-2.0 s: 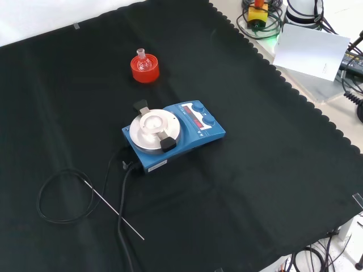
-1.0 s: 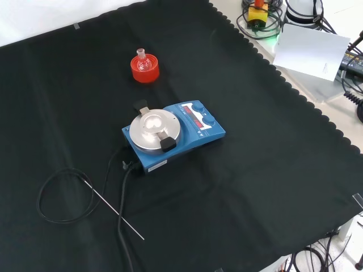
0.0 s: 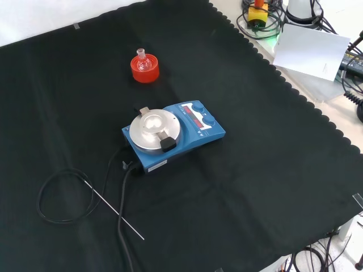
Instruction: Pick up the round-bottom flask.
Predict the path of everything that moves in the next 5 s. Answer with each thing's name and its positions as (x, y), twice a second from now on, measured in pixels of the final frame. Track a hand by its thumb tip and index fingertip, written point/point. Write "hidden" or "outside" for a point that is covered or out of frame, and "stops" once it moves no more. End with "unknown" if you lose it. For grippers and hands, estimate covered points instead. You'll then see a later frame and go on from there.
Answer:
white five-fingered robot hand: outside (150, 19)/(121, 14) (149, 22)/(119, 16) (150, 37)/(123, 33) (151, 46)/(125, 43) (151, 48)/(126, 45) (151, 50)/(128, 48) (152, 53)/(129, 50) (152, 55)/(131, 53) (151, 57)/(131, 54) (149, 57)/(131, 54)

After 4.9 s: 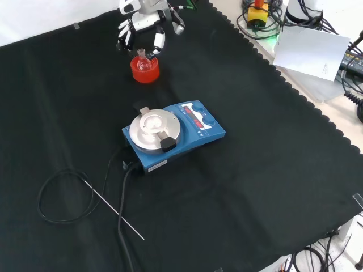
white five-fingered robot hand: (149, 57)/(131, 54) (149, 56)/(132, 53) (149, 54)/(131, 52) (148, 49)/(130, 47) (148, 47)/(129, 45) (150, 48)/(129, 46) (151, 51)/(129, 49) (152, 54)/(132, 53) (152, 55)/(135, 54) stops

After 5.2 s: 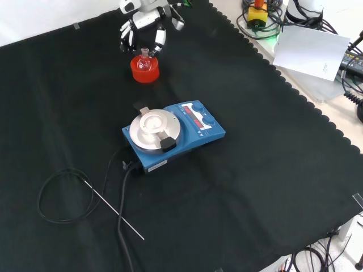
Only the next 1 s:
glass round-bottom flask: (144, 60) (143, 54) (141, 42)
white five-fingered robot hand: (151, 55)/(137, 54) (150, 49)/(136, 48) (147, 37)/(134, 35)

